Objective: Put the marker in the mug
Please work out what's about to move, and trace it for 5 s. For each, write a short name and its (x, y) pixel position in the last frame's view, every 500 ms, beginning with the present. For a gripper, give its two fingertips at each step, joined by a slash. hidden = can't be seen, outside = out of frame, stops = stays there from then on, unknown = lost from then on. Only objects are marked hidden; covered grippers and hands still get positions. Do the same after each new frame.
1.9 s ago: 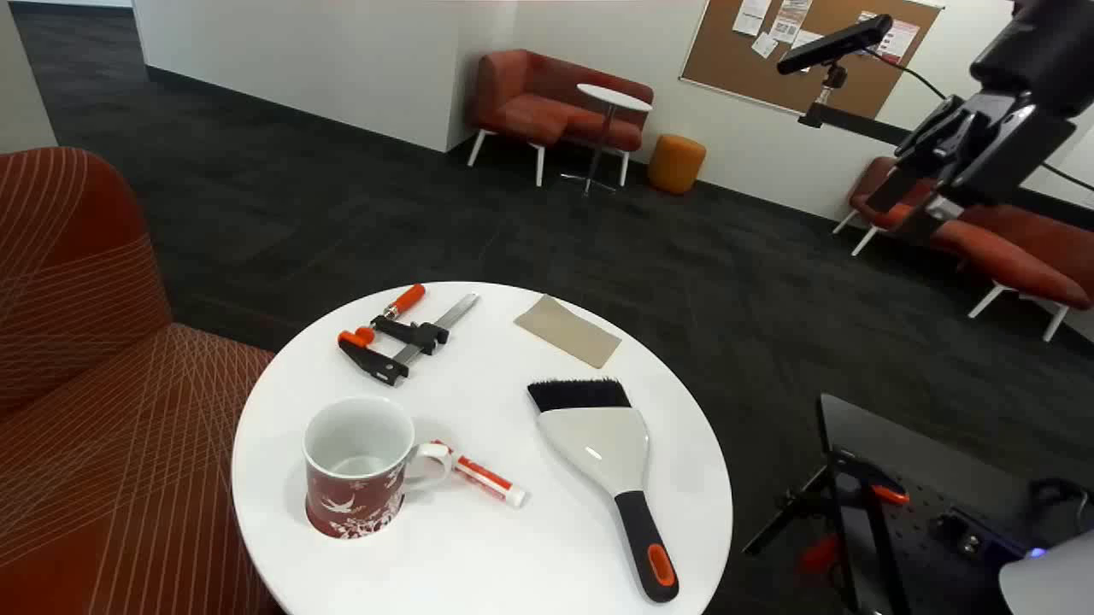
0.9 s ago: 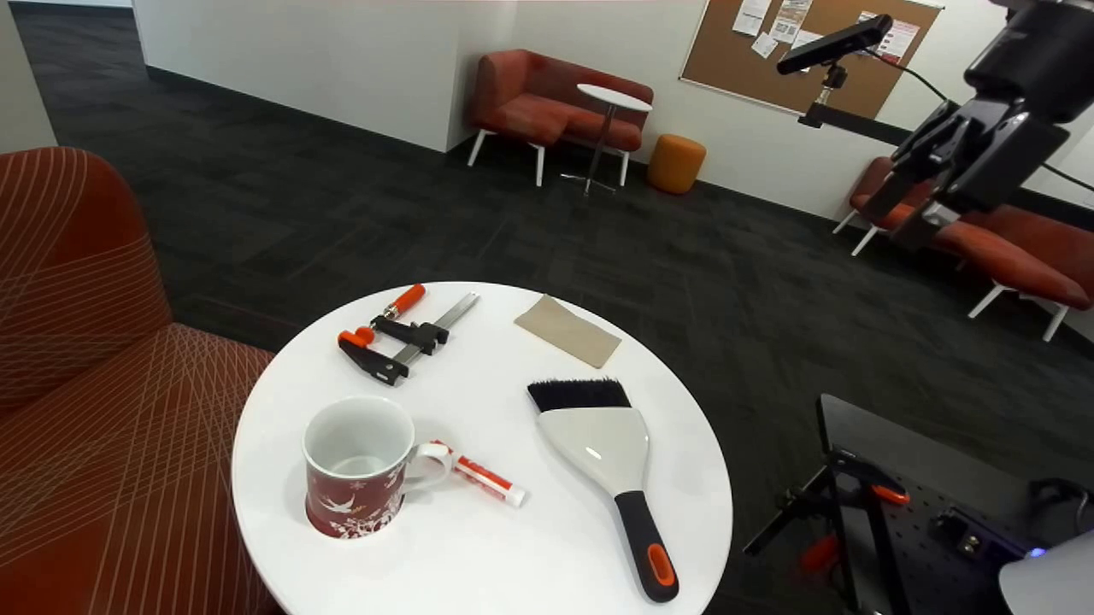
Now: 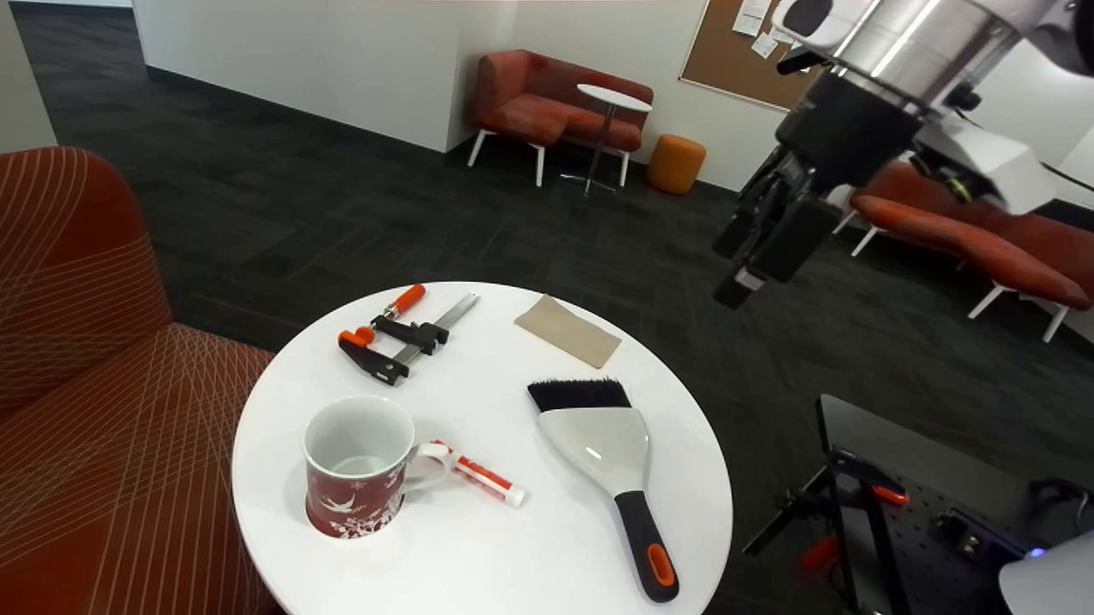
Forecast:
red and white marker: (477, 473) (477, 473) (477, 473) (477, 473) (477, 473) (477, 473) (477, 473) (477, 473) (477, 473) (477, 472) (484, 450)
gripper: (720, 252)/(724, 298) (616, 286)/(597, 332) (594, 298)/(569, 345) (586, 317)/(562, 366) (540, 363)/(511, 415) (519, 394)/(491, 448) (497, 417)/(470, 477) (481, 425)/(452, 486) (473, 423)/(443, 483) (468, 439)/(448, 480) (461, 454)/(455, 466)

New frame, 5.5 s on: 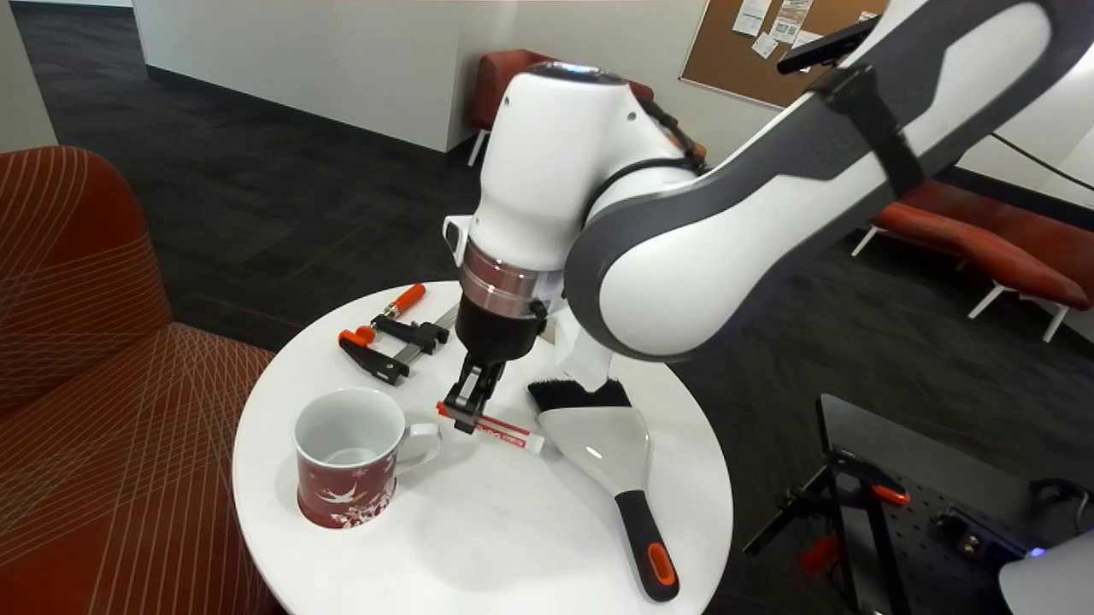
red and white marker: (491, 427) (516, 363) (537, 314) (539, 298) (521, 300) (485, 309) (446, 314) (405, 311) (377, 313) (366, 325) (352, 343)
gripper: (470, 415)/(464, 427) (491, 354)/(485, 366) (508, 292)/(503, 304) (517, 287)/(511, 299) (500, 290)/(497, 301) (458, 300)/(458, 311) (420, 303)/(423, 315) (375, 293)/(382, 306) (345, 306)/(357, 319) (346, 315)/(358, 328) (337, 337)/(352, 349)

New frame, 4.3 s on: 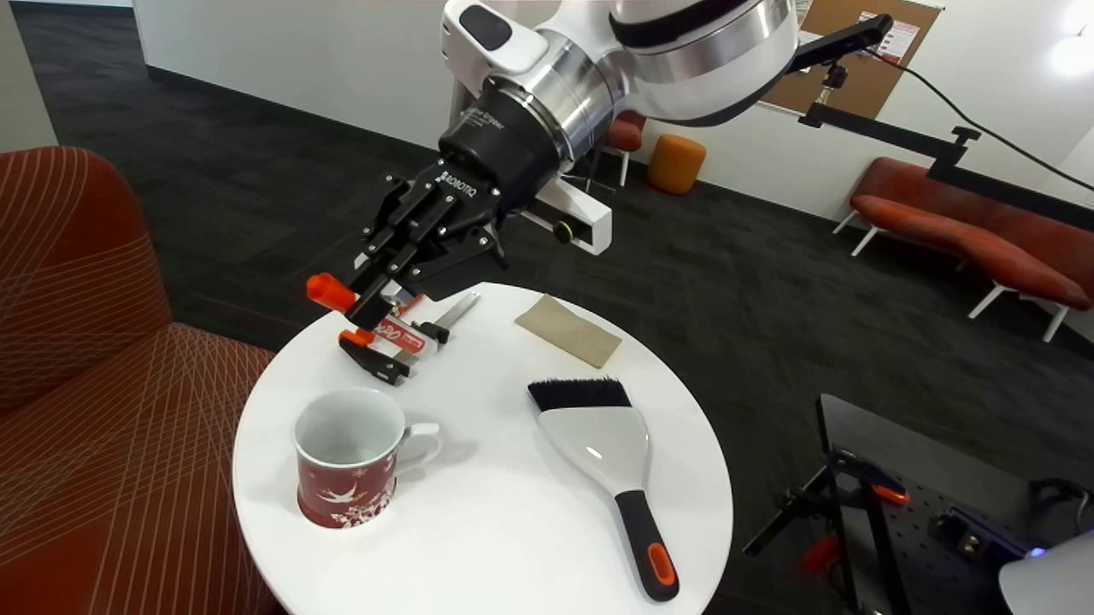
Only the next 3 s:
red and white marker: (371, 319) (357, 337) (342, 355) (325, 377) (320, 402) (328, 428) (336, 454)
gripper: (346, 311)/(358, 324) (340, 328)/(354, 340) (322, 348)/(337, 360) (291, 367)/(305, 378) (296, 396)/(309, 407) (313, 409)/(331, 423) (284, 385)/(343, 429)

